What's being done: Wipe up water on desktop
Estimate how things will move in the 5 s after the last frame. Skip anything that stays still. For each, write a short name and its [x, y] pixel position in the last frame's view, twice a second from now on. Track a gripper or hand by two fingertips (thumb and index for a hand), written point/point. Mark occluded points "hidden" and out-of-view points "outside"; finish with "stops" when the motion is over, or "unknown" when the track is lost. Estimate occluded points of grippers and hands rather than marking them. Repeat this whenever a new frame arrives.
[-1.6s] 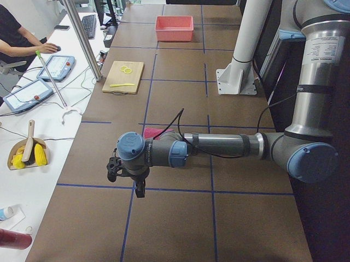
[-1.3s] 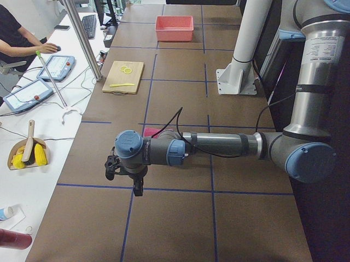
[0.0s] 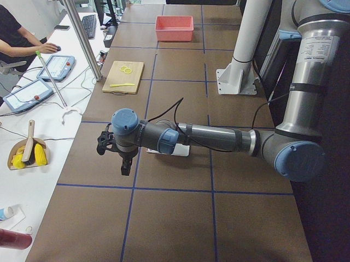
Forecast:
hand on the right: [54, 46]/[59, 47] [54, 46]/[59, 47] [49, 43]/[54, 45] [44, 41]/[49, 43] [42, 39]/[47, 43] [46, 42]/[50, 44] [50, 44]/[54, 46] [52, 45]/[57, 47] [54, 45]/[59, 47] stops
hand on the left: outside [51, 26]/[55, 29] [47, 30]/[52, 32] [42, 34]/[47, 36] [40, 37]/[45, 39] [43, 40]/[47, 41] [45, 42]/[50, 44] outside outside outside outside
robot's left gripper: [128, 172]/[132, 153] [133, 159]/[135, 141] [139, 147]/[140, 129] [147, 143]/[148, 126] [152, 140]/[153, 125] [154, 141]/[155, 127] [155, 142]/[156, 130] [156, 140]/[157, 131] [156, 139]/[157, 132] [157, 138]/[157, 134] [158, 136]/[158, 135]

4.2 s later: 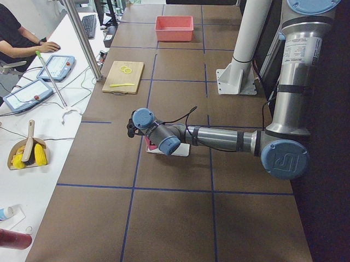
pink cloth: [157, 138] [158, 138] [159, 138] hidden hidden [139, 101] [134, 92] [130, 83] [134, 75] [140, 69] [149, 65]
robot's left gripper: [156, 138]/[157, 133] [157, 137]/[157, 134] [158, 134]/[158, 134] [158, 130]/[158, 130] [151, 122]/[151, 122] [140, 96]/[140, 95] [134, 75]/[134, 75] [131, 73]/[131, 72] [136, 64]/[136, 64] [140, 59]/[140, 59] [149, 55]/[149, 55]
robot's right gripper: outside outside outside outside outside outside [169, 1]/outside [163, 13]/[161, 10] [164, 27]/[161, 24] [172, 45]/[166, 40] [178, 51]/[171, 46]

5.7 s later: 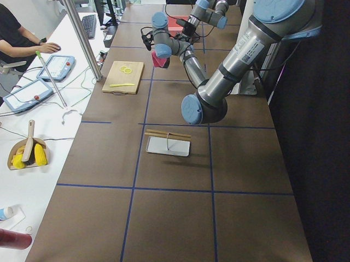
pink cloth: [160, 60] [162, 60] [163, 61] [164, 60] [165, 60] [166, 60] [166, 60] [166, 60] [167, 61] [173, 65] [174, 62]
robot's left gripper: [161, 49]/[161, 49] [164, 51]/[164, 50] [164, 51]/[164, 51] [166, 48]/[166, 48] [167, 49]/[166, 48] [166, 49]/[166, 49] [167, 49]/[166, 49] [167, 49]/[166, 49] [166, 49]/[166, 49] [170, 54]/[166, 45] [169, 55]/[162, 42]
robot's right gripper: [182, 53]/[173, 48] [181, 53]/[172, 47] [180, 53]/[172, 47] [181, 54]/[173, 48] [180, 54]/[173, 49] [178, 54]/[174, 50] [177, 53]/[174, 51] [176, 53]/[176, 52] [176, 52]/[176, 52] [176, 52]/[176, 52] [177, 48]/[177, 48]

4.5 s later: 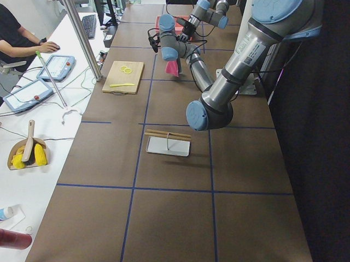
pink cloth: [173, 65] [174, 61] [176, 58] [177, 54] [180, 53] [183, 52] [186, 53] [187, 57] [187, 61] [178, 60] [168, 57]
robot's left gripper: [171, 55]/[166, 44] [168, 55]/[162, 42] [154, 59]/[148, 44] [141, 72]/[137, 55] [133, 85]/[132, 70] [136, 96]/[135, 82] [138, 102]/[137, 88] [140, 107]/[139, 93] stops
robot's right gripper: [176, 52]/[176, 52] [177, 48]/[177, 47] [180, 44]/[179, 44] [181, 44]/[181, 44] [181, 43]/[181, 43] [183, 41]/[183, 41] [192, 42]/[192, 42] [198, 46]/[198, 46] [188, 54]/[188, 53] [173, 53]/[173, 53] [160, 47]/[161, 46]

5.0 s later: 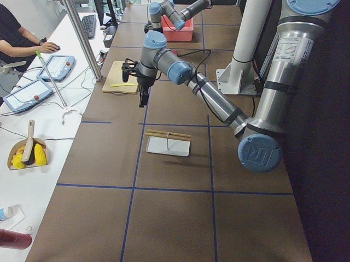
pink cloth: [168, 57] [166, 57] [171, 58] [181, 61] [190, 63] [186, 61] [177, 56] [167, 52] [163, 44] [161, 33] [162, 20]
hand on the right: [55, 45]/[60, 47] [54, 45]/[59, 47] [53, 44]/[58, 46] [50, 43]/[55, 45] [48, 41]/[53, 43] [48, 41]/[52, 43] [48, 41]/[52, 43] [48, 41]/[52, 43] [50, 42]/[55, 44] [53, 44]/[58, 46] [54, 45]/[59, 47]
robot's left gripper: [141, 107]/[141, 93] [141, 108]/[141, 94] [141, 109]/[141, 95] [141, 109]/[141, 95] [141, 108]/[141, 95] [141, 108]/[141, 94] [141, 108]/[141, 94] [141, 107]/[141, 93] [141, 108]/[141, 94] [142, 110]/[141, 97] [140, 124]/[143, 111]
robot's right gripper: [161, 47]/[161, 47] [158, 46]/[158, 45] [166, 51]/[166, 50] [182, 57]/[182, 57] [201, 60]/[201, 59] [195, 58]/[195, 58] [175, 54]/[176, 53] [161, 44]/[161, 44] [156, 37]/[156, 37] [159, 23]/[159, 23] [161, 4]/[161, 4]

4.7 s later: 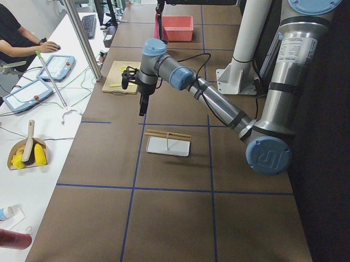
pink cloth: [160, 29] [163, 15] [167, 8] [169, 18] [172, 28] stops
robot's left gripper: [142, 115]/[142, 101] [139, 130]/[143, 116] [138, 147]/[142, 132] [139, 154]/[144, 138] [140, 154]/[144, 139] [139, 156]/[143, 140] [135, 171]/[141, 153] [139, 196]/[145, 176] [141, 202]/[145, 181] [151, 197]/[153, 176] [157, 197]/[160, 177]
robot's right gripper: [160, 18]/[160, 18] outside outside outside [175, 0]/outside stops

